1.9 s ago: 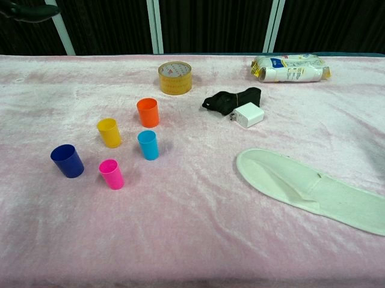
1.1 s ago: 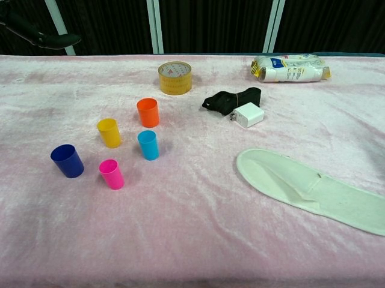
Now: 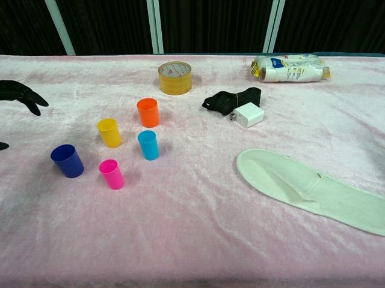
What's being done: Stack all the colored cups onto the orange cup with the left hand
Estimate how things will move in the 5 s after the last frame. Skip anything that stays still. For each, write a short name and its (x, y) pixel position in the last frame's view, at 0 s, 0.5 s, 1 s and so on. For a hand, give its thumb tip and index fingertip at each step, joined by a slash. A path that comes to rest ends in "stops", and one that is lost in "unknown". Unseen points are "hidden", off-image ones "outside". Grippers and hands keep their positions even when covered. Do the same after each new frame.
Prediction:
dark blue cup: (67, 161) (67, 161) (67, 161) (68, 149) (69, 91) (109, 68) (135, 80) (141, 91) (146, 105) (148, 112) (148, 112)
left robot hand: (8, 146)/(39, 115) (38, 163)/(66, 132) (50, 167)/(68, 144) (59, 154)/(71, 138) (61, 96)/(68, 78) (102, 72)/(110, 55) (129, 84)/(135, 68) (134, 94)/(141, 79) (127, 99)/(142, 76) (89, 114)/(113, 85) (80, 130)/(100, 107)

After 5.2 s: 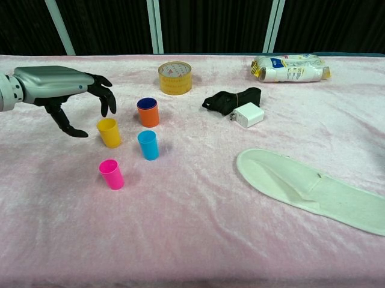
yellow cup: (109, 133) (111, 133) (114, 109) (135, 82) (140, 90) (148, 108) (148, 110) (148, 110) hidden hidden (149, 110)
light blue cup: (148, 145) (148, 145) (148, 145) (148, 145) (148, 145) (148, 145) (148, 145) (148, 145) (148, 145) (149, 140) (146, 107)
left robot hand: (87, 136)/(104, 116) (103, 137)/(112, 122) (109, 113)/(113, 97) (132, 87)/(134, 71) (137, 93)/(138, 78) (134, 106)/(147, 87) (129, 109)/(149, 84) (127, 137)/(149, 114) (136, 149)/(151, 131) (144, 143)/(151, 129) (141, 110)/(147, 95)

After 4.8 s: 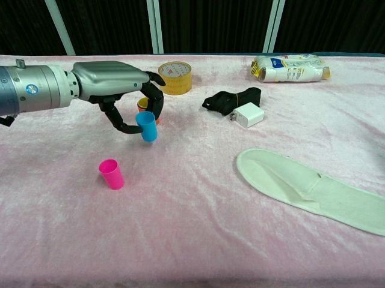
light blue cup: (147, 126) (144, 79) (140, 86) (144, 97) (149, 109) stops
pink cup: (111, 174) (111, 174) (111, 174) (111, 174) (111, 174) (111, 174) (111, 174) (111, 174) (112, 173) (112, 168) (125, 83)
left robot hand: (142, 130)/(149, 115) (141, 82)/(144, 66) (137, 89)/(139, 75) (138, 98)/(146, 79) (123, 110)/(148, 73) (79, 138)/(113, 100) (75, 165)/(113, 128) (92, 177)/(119, 151) (105, 177)/(117, 161) (107, 173)/(114, 157) (122, 87)/(125, 70)

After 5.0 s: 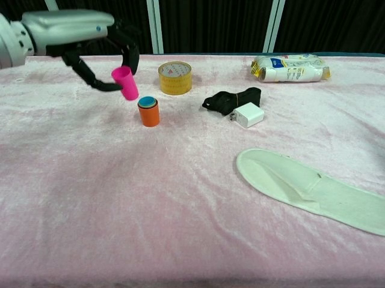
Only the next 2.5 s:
pink cup: (125, 83) (130, 71) (142, 85) (146, 102) (148, 109) (148, 109)
left robot hand: (122, 87)/(125, 70) (129, 74)/(129, 59) (139, 87)/(142, 70) (135, 97)/(151, 72) (93, 88)/(120, 39) outside

